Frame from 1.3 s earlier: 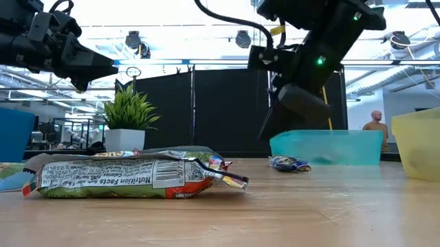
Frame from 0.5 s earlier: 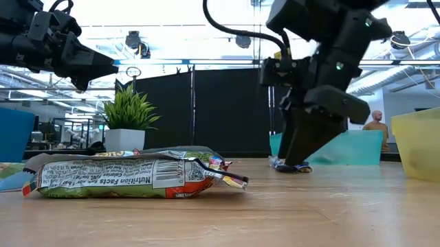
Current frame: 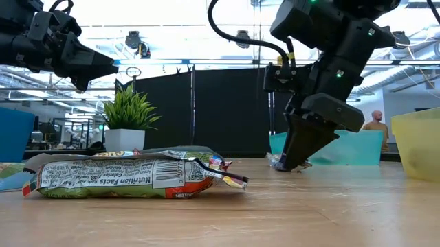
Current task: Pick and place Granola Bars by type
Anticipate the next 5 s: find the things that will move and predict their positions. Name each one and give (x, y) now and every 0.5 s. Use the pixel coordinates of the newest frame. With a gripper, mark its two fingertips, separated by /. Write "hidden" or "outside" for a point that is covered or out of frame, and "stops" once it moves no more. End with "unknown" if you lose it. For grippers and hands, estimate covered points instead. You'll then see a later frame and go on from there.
robot's right gripper: (296, 154)/(294, 151) (294, 146)/(293, 146) (298, 49)/(298, 50) outside outside outside outside outside outside outside outside

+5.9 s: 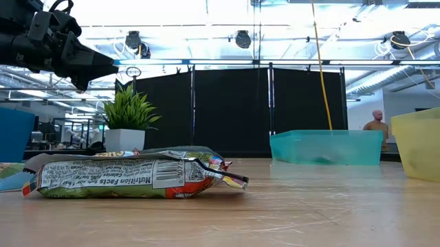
robot's left gripper: (119, 69)/(115, 62) (119, 69)/(115, 62) (119, 69)/(115, 62) (119, 69)/(115, 62) (119, 69)/(115, 62) (119, 69)/(115, 62) (120, 64)/(116, 57) (119, 66)/(116, 58) (129, 58)/(123, 46) (153, 124)/(137, 122) (153, 159)/(132, 163)
robot's right gripper: outside outside (401, 38)/(393, 47) (353, 67)/(349, 71) (329, 72)/(328, 74) (338, 73)/(338, 73) (342, 73)/(342, 73) stops

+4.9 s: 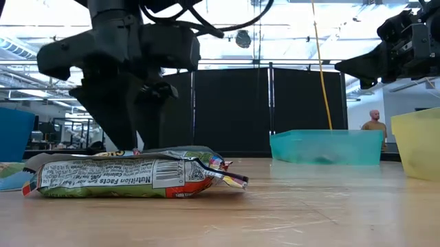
green and silver granola bar: (180, 162) (181, 161) (182, 137) (108, 30) (18, 14) hidden hidden hidden hidden hidden hidden
robot's left gripper: (158, 157)/(136, 160) (137, 168)/(119, 173) (150, 158)/(149, 159) (121, 23)/(121, 23) outside outside outside outside outside outside outside

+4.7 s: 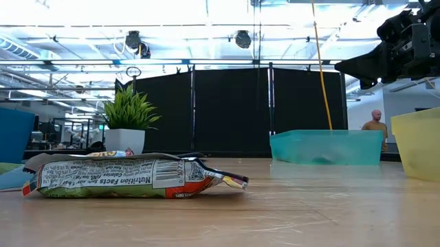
green and red granola bar with nutrition label: (133, 176) (133, 176) (133, 176) (134, 175) (134, 175) (137, 173) (142, 171) (142, 171) (144, 168) (140, 124) (89, 1)
robot's left gripper: outside (170, 22)/outside (174, 128)/(136, 121) (145, 176)/(115, 181) (146, 176)/(116, 180) (140, 179)/(109, 182) (132, 179)/(131, 179) (130, 180)/(129, 180) (130, 180)/(128, 180) (144, 140)/(143, 140) outside

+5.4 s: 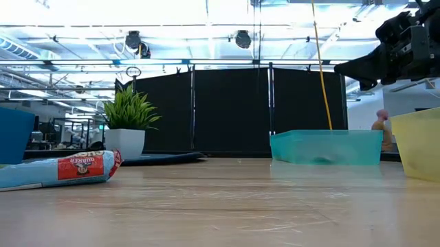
robot's left gripper: outside outside outside outside outside outside outside outside outside (66, 101)/(53, 92) (88, 171)/(67, 171)

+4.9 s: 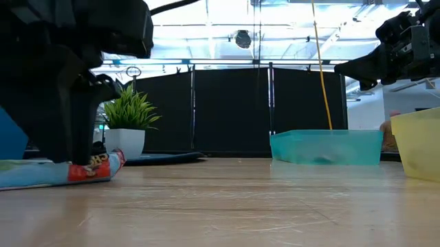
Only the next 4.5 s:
light blue Quaker granola bar: (49, 172) (42, 171) (36, 171) (36, 171) (35, 171) (35, 170) (43, 154) (61, 85) (15, 17) hidden
robot's left gripper: (84, 168)/(65, 168) (62, 163)/(34, 159) (70, 158)/(66, 156) (61, 160)/(60, 160) (64, 160)/(60, 160) (66, 178)/(60, 182) (79, 179)/(78, 179) (124, 88)/(124, 88) outside outside

